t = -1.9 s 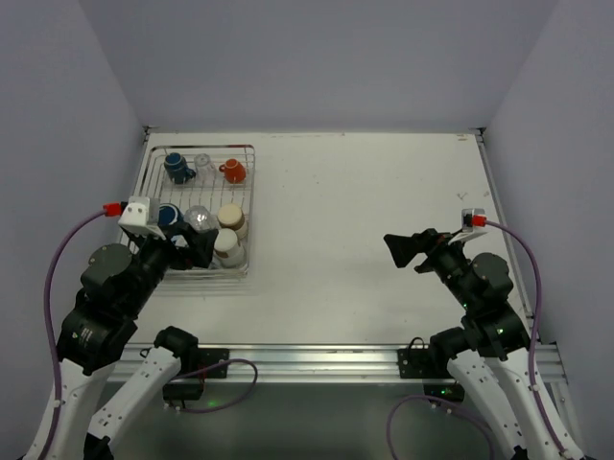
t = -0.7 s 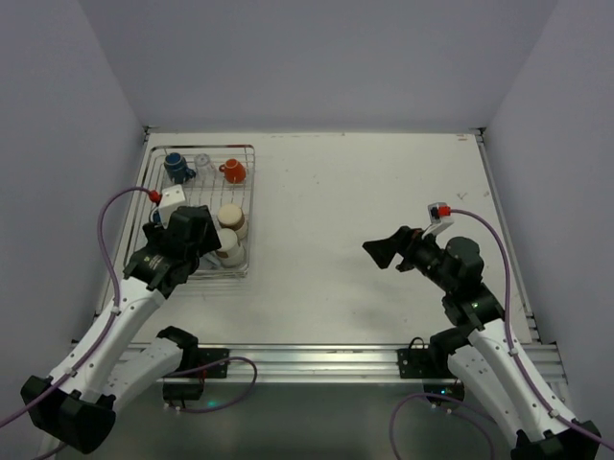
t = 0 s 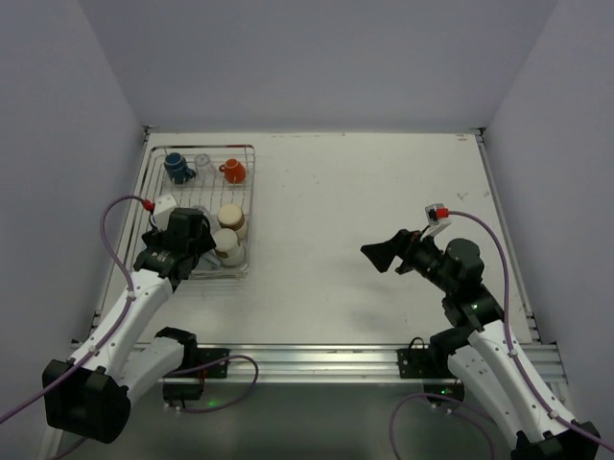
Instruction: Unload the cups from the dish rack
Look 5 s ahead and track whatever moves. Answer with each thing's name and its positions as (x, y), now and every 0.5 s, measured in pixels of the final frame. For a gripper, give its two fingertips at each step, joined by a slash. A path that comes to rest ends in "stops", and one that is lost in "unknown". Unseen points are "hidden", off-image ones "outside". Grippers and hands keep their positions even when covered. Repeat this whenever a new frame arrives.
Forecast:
pale grey footed mug: (200, 253) (200, 253) (200, 253) (200, 253) (196, 250) (191, 241) (196, 228) (216, 221) (237, 222) (258, 225) (286, 222)
robot's left gripper: (172, 254)/(202, 239) (177, 248)/(203, 234) (179, 249)/(202, 236) (181, 253)/(203, 241) (176, 248)/(199, 236) (171, 241)/(194, 228) (174, 227)/(197, 215) (192, 220)/(213, 209) (221, 218)/(236, 210) (240, 220)/(248, 213) (235, 208)/(254, 207)
robot's right gripper: (362, 247)/(383, 243) (360, 248)/(380, 244) (360, 248)/(380, 244) (360, 248)/(380, 244) (357, 249)/(376, 245) (322, 253)/(338, 249) (268, 224)/(281, 223) (247, 218)/(259, 225) (249, 215)/(253, 220) (260, 221)/(260, 221) (284, 222)/(284, 222)

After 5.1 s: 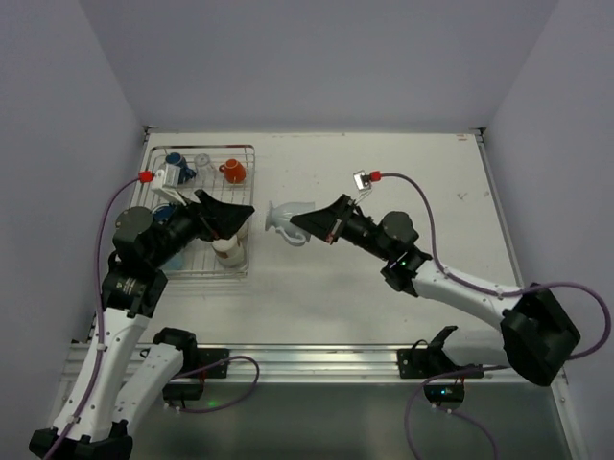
pale grey footed mug: (291, 220) (401, 182) (429, 183) (428, 185) (428, 185) (428, 185) hidden hidden (428, 185) stops
white cup with brown band: (228, 247) (228, 247) (228, 247) (228, 247) (228, 247) (228, 247) (228, 247) (228, 247) (229, 245) (234, 225) (270, 225)
robot's left gripper: (230, 207)/(251, 207) (220, 232)/(249, 239) (232, 246)/(260, 257) (230, 245)/(258, 254) (225, 243)/(254, 250) (209, 245)/(240, 243) (205, 242)/(238, 237) (209, 247)/(241, 243) (213, 243)/(238, 239) (205, 223)/(230, 218) (254, 221)/(266, 222)
robot's right gripper: (292, 218)/(293, 218) (407, 165)/(409, 165) (421, 179)/(423, 179) (417, 182)/(419, 182) (409, 179)/(426, 180) (392, 160)/(422, 165) (353, 200)/(377, 198) (352, 199)/(375, 196) (342, 207)/(363, 201) (321, 229)/(334, 223) (299, 245)/(304, 236)

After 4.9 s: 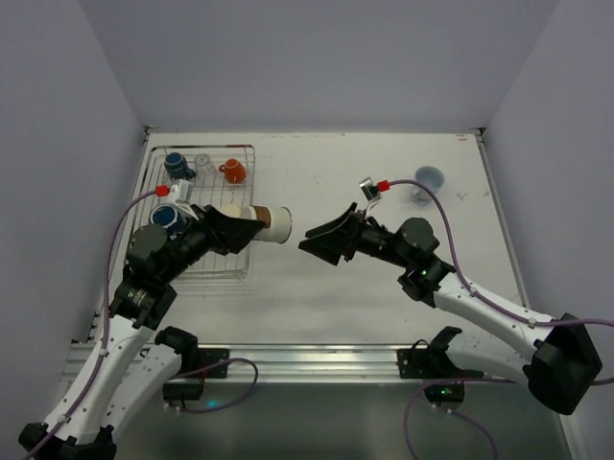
white cup with brown band: (269, 224) (283, 232) (289, 229) (357, 200) (380, 193) stops
robot's left gripper: (249, 220)/(262, 221) (267, 226)/(273, 230) (246, 216)/(266, 222) (221, 236)/(251, 240) (221, 235)/(251, 240) (214, 236)/(246, 238) (213, 234)/(244, 230) (211, 222)/(236, 206) (213, 230)/(237, 211) (218, 224)/(244, 205) (219, 220)/(245, 202)
robot's right gripper: (300, 244)/(305, 235) (290, 240)/(293, 234) (290, 232)/(290, 231) (355, 183)/(355, 183) (377, 189)/(377, 189) (367, 196)/(375, 194) (357, 182)/(381, 178) (343, 228)/(363, 221) (336, 233)/(354, 224) (329, 239)/(346, 229) (329, 240)/(346, 230)

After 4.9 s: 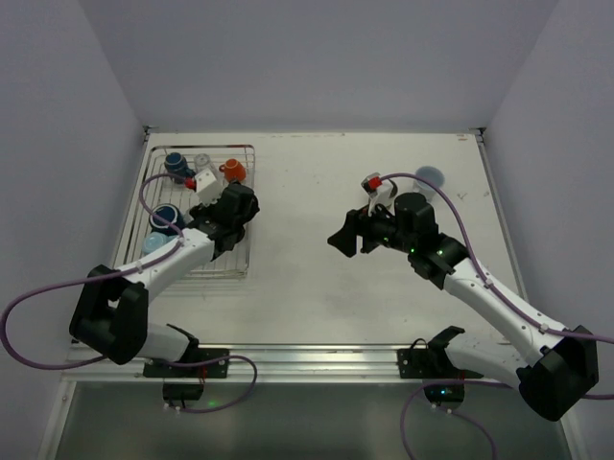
cream cup with brown band: hidden hidden hidden (266, 221) (287, 221) (298, 212) (358, 168) (375, 175) (387, 180) (386, 185) (384, 187)
robot's left gripper: (219, 221)/(244, 202) (220, 220)/(241, 206) (209, 209)/(230, 195) (254, 220)/(268, 213) (272, 216)/(279, 214) (268, 218)/(282, 218) (217, 227)/(248, 231) stops
robot's right gripper: (329, 239)/(346, 229) (329, 241)/(346, 231) (326, 234)/(342, 227) (303, 229)/(311, 224) (295, 233)/(300, 227) (293, 226)/(293, 226) (359, 167)/(360, 166) (377, 178)/(378, 177) (378, 179)/(379, 179) (375, 183)/(376, 183) (367, 182)/(383, 179)

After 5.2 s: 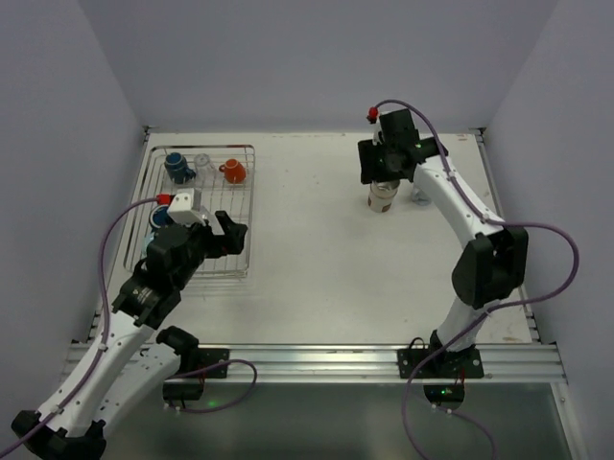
large clear glass tumbler: (201, 222) hidden hidden hidden hidden (251, 212) (295, 223) (306, 210) (321, 200) (332, 200) (333, 200)
robot's left gripper: (213, 227)/(245, 225) (195, 225)/(227, 213) (185, 224)/(217, 210) (185, 223)/(212, 211) (192, 220)/(213, 210) (232, 209)/(248, 202) (279, 218)/(286, 217) (277, 221)/(289, 223) (223, 222)/(253, 227) (215, 230)/(246, 234) (199, 231)/(233, 230)
robot's right gripper: (362, 179)/(380, 176) (334, 226)/(349, 222) (329, 232)/(342, 226) (330, 233)/(342, 227) (326, 231)/(342, 224) (302, 232)/(312, 226) (298, 226)/(303, 223) (301, 215)/(302, 214) (316, 194)/(316, 194) (319, 203)/(319, 202) (310, 209)/(333, 198)

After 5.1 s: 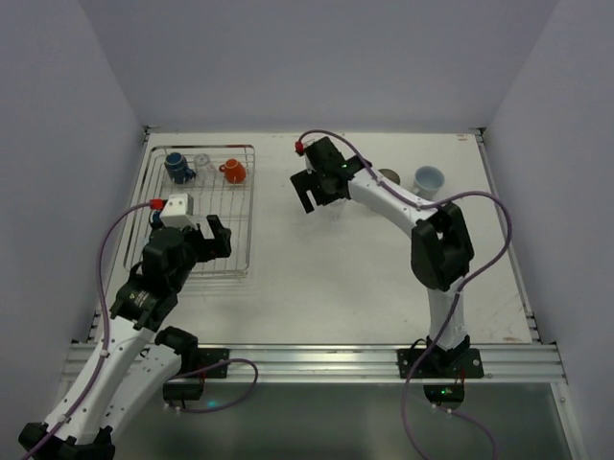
light blue mug: hidden hidden (162, 251) (163, 251) (168, 252) (181, 248) (210, 225) (270, 206) (295, 208) (314, 223) (390, 223)
robot's left gripper: (195, 233)/(229, 230) (164, 241)/(197, 224) (140, 254)/(169, 232) (144, 256)/(171, 234) (148, 252)/(169, 235) (155, 251)/(177, 234) (184, 223)/(203, 210) (251, 201)/(258, 194) (278, 205)/(282, 198) (271, 206)/(284, 200) (222, 224)/(254, 227)
robot's right gripper: (308, 206)/(333, 194) (311, 214)/(338, 200) (304, 217)/(329, 203) (303, 220)/(327, 205) (303, 220)/(327, 206) (300, 220)/(323, 207) (302, 223)/(318, 212) (296, 229)/(305, 220) (293, 226)/(296, 216) (305, 228)/(306, 226) (375, 224)/(379, 224)

